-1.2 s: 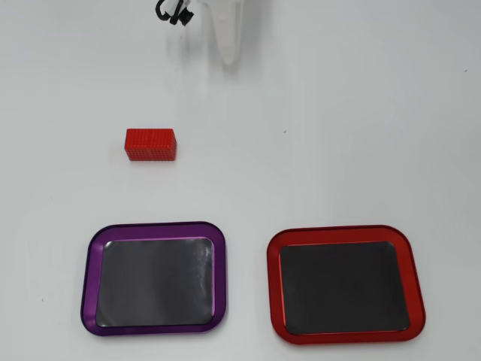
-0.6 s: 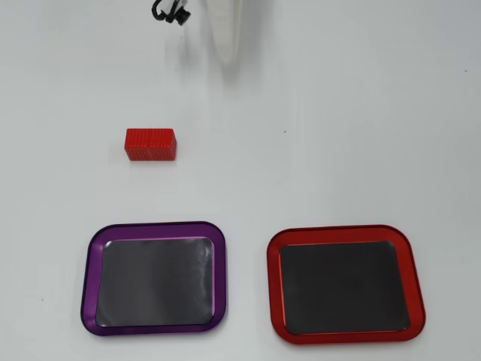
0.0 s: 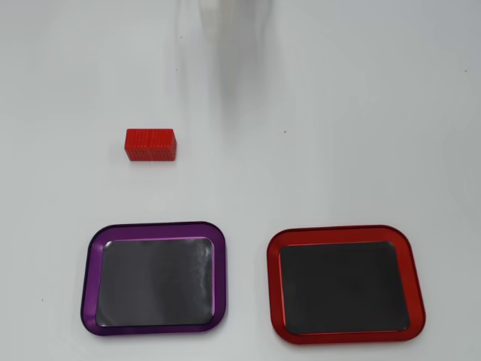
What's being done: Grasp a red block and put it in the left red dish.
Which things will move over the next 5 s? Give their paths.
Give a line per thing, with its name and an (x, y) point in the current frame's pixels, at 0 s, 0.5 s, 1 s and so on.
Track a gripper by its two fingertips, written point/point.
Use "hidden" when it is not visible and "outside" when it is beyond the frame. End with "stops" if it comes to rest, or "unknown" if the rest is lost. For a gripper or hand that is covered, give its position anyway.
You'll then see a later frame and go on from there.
red block: (150, 144) (150, 144) (150, 144) (142, 124) (122, 74) (102, 23) (179, 83) (281, 171) (345, 228) (350, 274) (348, 329)
gripper: (220, 28)/(216, 36) (169, 48)/(156, 73) (155, 104)/(146, 129) (146, 135)/(138, 163) (143, 139)/(141, 145) (99, 67)/(95, 71) (249, 66)/(251, 66) (314, 173)/(318, 175) (326, 236)/(328, 239) (331, 238)/(334, 241) (331, 239)/(337, 246)

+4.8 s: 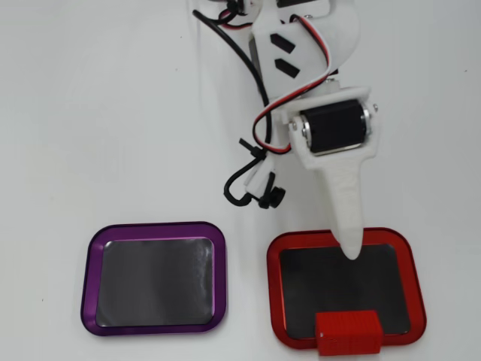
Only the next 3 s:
red block: (349, 332) (346, 324) (343, 318) stops
gripper: (331, 239)/(337, 245) (326, 200)/(334, 211) outside outside (219, 33)/(210, 38) (237, 45)/(236, 46) (237, 44)/(237, 45)

